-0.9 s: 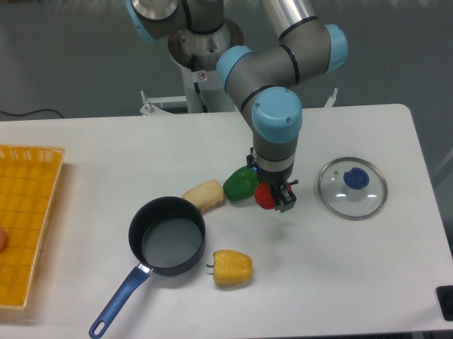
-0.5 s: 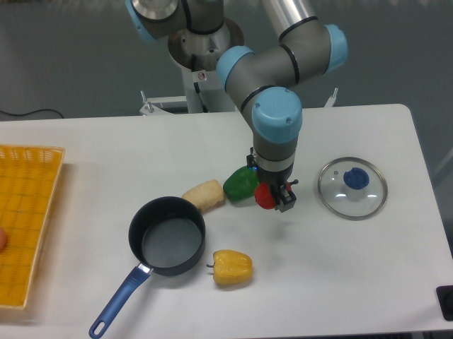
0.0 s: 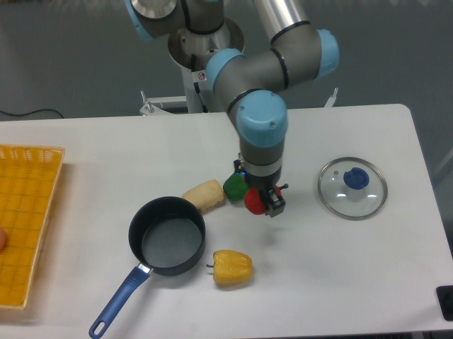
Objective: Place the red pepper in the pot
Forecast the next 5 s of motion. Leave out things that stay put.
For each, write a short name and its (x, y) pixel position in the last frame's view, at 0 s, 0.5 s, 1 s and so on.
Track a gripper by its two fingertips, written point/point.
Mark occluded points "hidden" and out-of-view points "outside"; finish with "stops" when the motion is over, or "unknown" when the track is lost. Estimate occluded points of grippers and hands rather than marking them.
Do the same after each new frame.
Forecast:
red bell pepper: (261, 199) (229, 207) (200, 223) (181, 234) (177, 238) stops
gripper: (268, 210)/(255, 189) (235, 216)/(222, 195) (193, 240)/(180, 219) (186, 244)/(172, 223) (180, 251)/(166, 231) stops

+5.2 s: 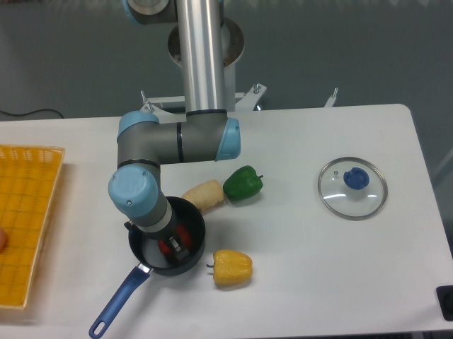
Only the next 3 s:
gripper: (181, 250)/(165, 227) (181, 252)/(163, 226) (181, 251)/(161, 222) (186, 245)/(166, 216) (217, 234)/(193, 208) (252, 231)/(228, 201) (295, 229)/(275, 196)

